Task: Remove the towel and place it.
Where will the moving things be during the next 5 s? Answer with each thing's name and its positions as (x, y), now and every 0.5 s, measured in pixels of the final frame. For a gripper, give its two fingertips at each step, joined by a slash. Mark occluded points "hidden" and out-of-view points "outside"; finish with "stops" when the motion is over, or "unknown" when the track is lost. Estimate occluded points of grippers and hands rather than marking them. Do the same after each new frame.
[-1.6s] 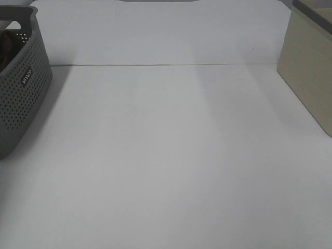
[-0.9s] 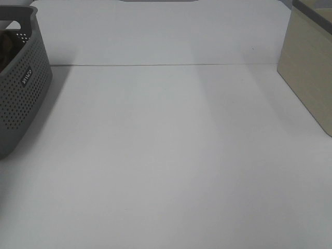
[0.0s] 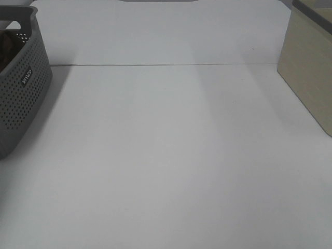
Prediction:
brown towel: (7, 48) (8, 47) (8, 46) (8, 46) (8, 47) (8, 47) (8, 47) (8, 47) (8, 48) (8, 45) (10, 35)

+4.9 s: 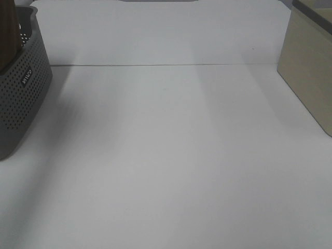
brown towel: (8, 34) (14, 37) (20, 41) (47, 44) (65, 52) (66, 52) (66, 53) (66, 52) (66, 52) (80, 49) (101, 43)
right gripper: outside outside outside outside outside outside outside (297, 123)/(325, 102) (267, 94)/(295, 72) (244, 59)/(261, 37) (191, 57)/(205, 31)

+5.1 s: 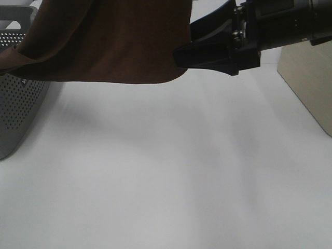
brown towel: (107, 42) (111, 42) (114, 43) (117, 43) (116, 41) (132, 44) (167, 53) (170, 50) (168, 46) (166, 41) (159, 43)
right gripper: (174, 58)/(189, 31) (170, 62)/(186, 36) (166, 66)/(183, 41) (163, 68)/(180, 46) (167, 64)/(175, 53) (169, 62)/(172, 57) outside outside outside outside outside

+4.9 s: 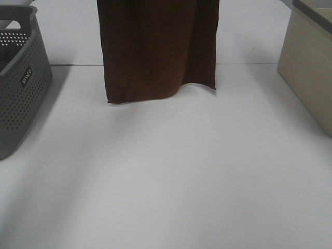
brown towel: (158, 46) (163, 37) (182, 32) (176, 36) (177, 40) (179, 44) (190, 54) (197, 63) (199, 113) (196, 155) (197, 174)
left gripper: outside outside outside outside outside outside outside (83, 28)/(87, 28) (80, 120)/(85, 120) (73, 201)/(78, 201) outside

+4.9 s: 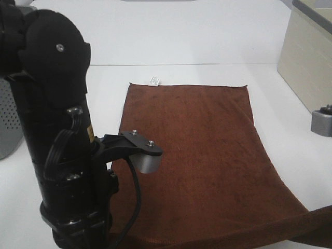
left gripper: outside outside outside outside outside outside (137, 200)/(183, 234) (95, 95)/(135, 105) (72, 67)/(112, 69) (85, 85)/(124, 82) (103, 89)/(137, 85)
right gripper: outside outside outside outside outside outside (302, 192)/(331, 184) (275, 89)/(316, 85) (268, 49)/(305, 52) (259, 54)/(288, 60) (247, 72)/(273, 78)

